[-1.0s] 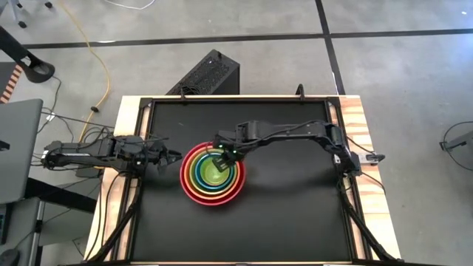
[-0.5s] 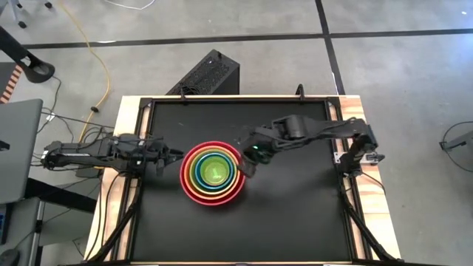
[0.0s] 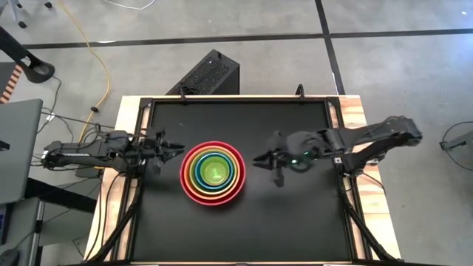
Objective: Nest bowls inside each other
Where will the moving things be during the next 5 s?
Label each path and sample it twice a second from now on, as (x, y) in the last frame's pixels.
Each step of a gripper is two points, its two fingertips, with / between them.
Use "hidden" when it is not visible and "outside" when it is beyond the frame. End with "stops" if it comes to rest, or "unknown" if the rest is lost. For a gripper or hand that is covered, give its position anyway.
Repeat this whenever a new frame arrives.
right gripper: (253, 159)/(253, 164) (274, 163)/(275, 166) (286, 157)/(287, 160) (292, 153)/(293, 156) stops

